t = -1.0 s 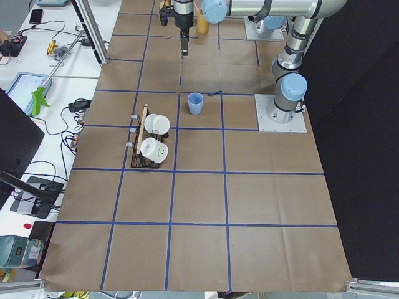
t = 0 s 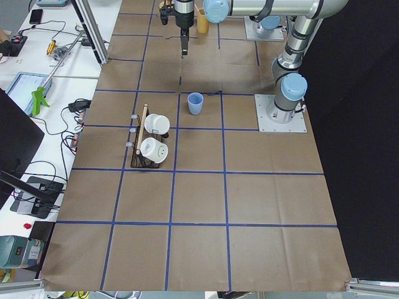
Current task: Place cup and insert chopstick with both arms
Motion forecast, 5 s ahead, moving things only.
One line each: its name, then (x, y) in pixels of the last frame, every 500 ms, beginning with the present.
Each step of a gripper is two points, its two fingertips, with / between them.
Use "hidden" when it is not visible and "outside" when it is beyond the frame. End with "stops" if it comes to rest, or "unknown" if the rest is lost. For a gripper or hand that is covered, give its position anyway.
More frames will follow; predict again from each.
light blue cup: (195, 103) (195, 103) (195, 103) (196, 103) (196, 103) (193, 97) (190, 90) (187, 79) (184, 63) (183, 58) (182, 57)
right gripper: (185, 55)/(185, 52) (187, 68)/(187, 65) (189, 81)/(189, 78) (194, 93)/(193, 89) (198, 99)/(198, 96) (195, 93)/(195, 90) (191, 85)/(191, 83) (187, 73)/(187, 71) (184, 57)/(184, 55) (183, 52)/(183, 50) (184, 52)/(184, 49)

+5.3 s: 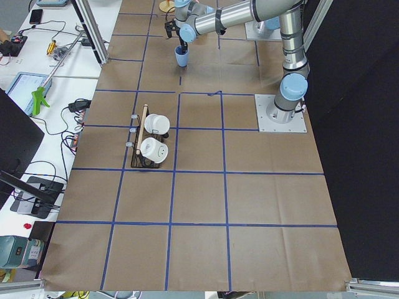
pink chopstick: hidden hidden hidden hidden (171, 35) (172, 36) (173, 38) (174, 42) stops

